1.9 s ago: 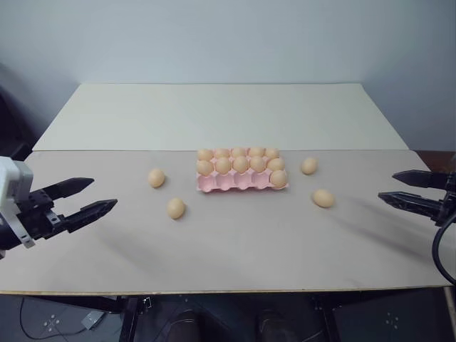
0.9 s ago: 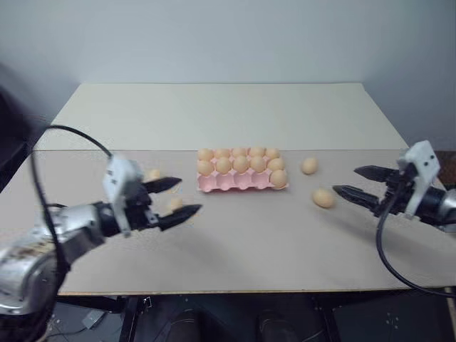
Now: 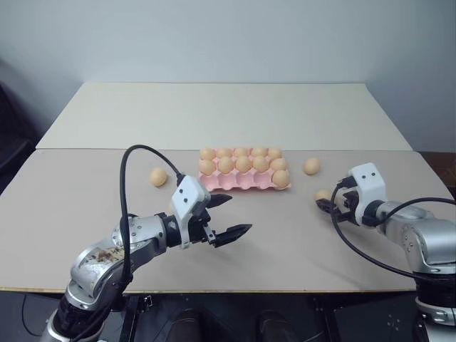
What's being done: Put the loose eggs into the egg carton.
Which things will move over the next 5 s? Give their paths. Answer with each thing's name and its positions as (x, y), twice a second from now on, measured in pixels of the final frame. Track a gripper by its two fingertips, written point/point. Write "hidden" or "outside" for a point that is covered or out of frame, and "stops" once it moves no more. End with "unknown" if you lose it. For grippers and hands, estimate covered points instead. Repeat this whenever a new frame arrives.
brown egg: (326, 199) (326, 199) (319, 191) (287, 160) (268, 173) (267, 175) (265, 177) (264, 179) stops
left gripper: (233, 197)/(252, 225) (230, 195)/(250, 222) (224, 195)/(244, 222) (200, 196)/(221, 219) (201, 194)/(223, 217) (203, 192)/(225, 215) (205, 189)/(227, 214) (211, 186)/(232, 211) (221, 190)/(240, 216) stops
right gripper: (341, 185)/(316, 202) (336, 188)/(312, 204) (324, 183)/(308, 195) (294, 155)/(277, 165) (280, 165)/(265, 177) (307, 165)/(289, 180) (334, 165)/(313, 183) (361, 163)/(336, 181) (374, 154)/(343, 166) (347, 140)/(317, 148) (332, 148)/(304, 151)

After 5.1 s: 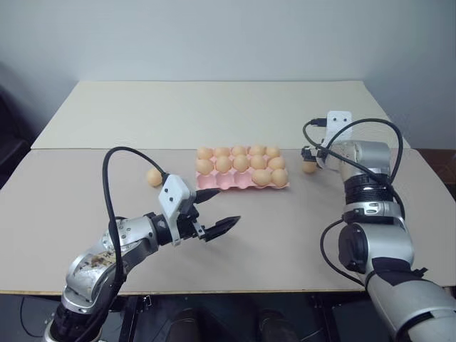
brown egg: (309, 165) (309, 165) (313, 163) (291, 140) (249, 162) (242, 166) (243, 170) (242, 175) (242, 179) stops
left gripper: (221, 190)/(241, 217) (219, 190)/(239, 216) (217, 190)/(239, 215) (187, 192)/(210, 212) (185, 190)/(210, 209) (184, 190)/(209, 209) (176, 192)/(202, 211) (158, 194)/(185, 212) (127, 195)/(155, 212) (107, 205)/(131, 218) (145, 200)/(180, 207)
right gripper: (330, 151)/(303, 152) (328, 158)/(302, 160) (324, 158)/(306, 157) (299, 137)/(279, 140) (257, 157)/(238, 165) (249, 162)/(229, 170) (257, 164)/(238, 175) (277, 165)/(260, 184) (314, 159)/(301, 183) (338, 157)/(325, 181) (331, 156)/(319, 183)

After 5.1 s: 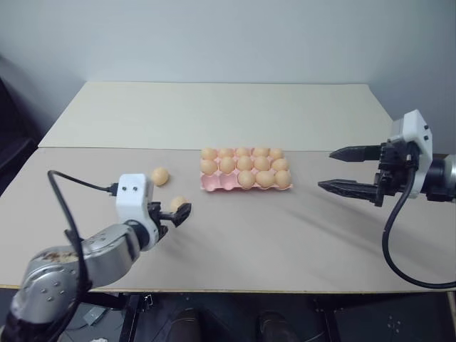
brown egg: (180, 207) (182, 206) hidden hidden (204, 160) hidden hidden (234, 179) stops
left gripper: (153, 199)/(190, 204) (162, 194)/(199, 193) (169, 201)/(202, 198) (181, 182)/(208, 180) (194, 158)/(216, 157) (223, 170)/(245, 169) (221, 175)/(244, 174) (202, 175)/(234, 176) (134, 169)/(168, 175) (113, 165)/(143, 172) (138, 160)/(165, 168)
right gripper: (329, 155)/(318, 184) (326, 157)/(315, 185) (323, 157)/(311, 186) (322, 159)/(310, 187) (322, 160)/(310, 188) (328, 161)/(315, 189) (331, 162)/(317, 191) (330, 162)/(316, 190) (324, 163)/(311, 191) (316, 163)/(305, 191) (316, 165)/(305, 192)

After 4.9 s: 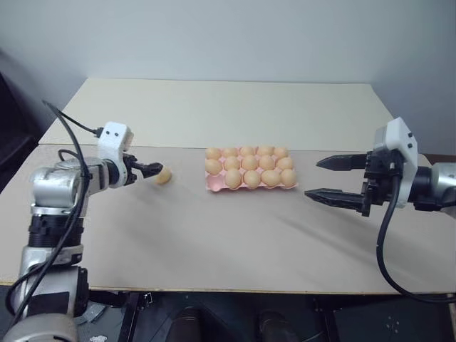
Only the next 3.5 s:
brown egg: (163, 175) (163, 175) (163, 175) (176, 168) (197, 157) (212, 168) (215, 178) (215, 181)
left gripper: (135, 159)/(162, 167) (149, 166)/(173, 173) (155, 167)/(179, 174) (171, 161)/(191, 167) (194, 151)/(214, 155) (208, 161)/(227, 166) (211, 168)/(228, 175) (197, 153)/(219, 161)

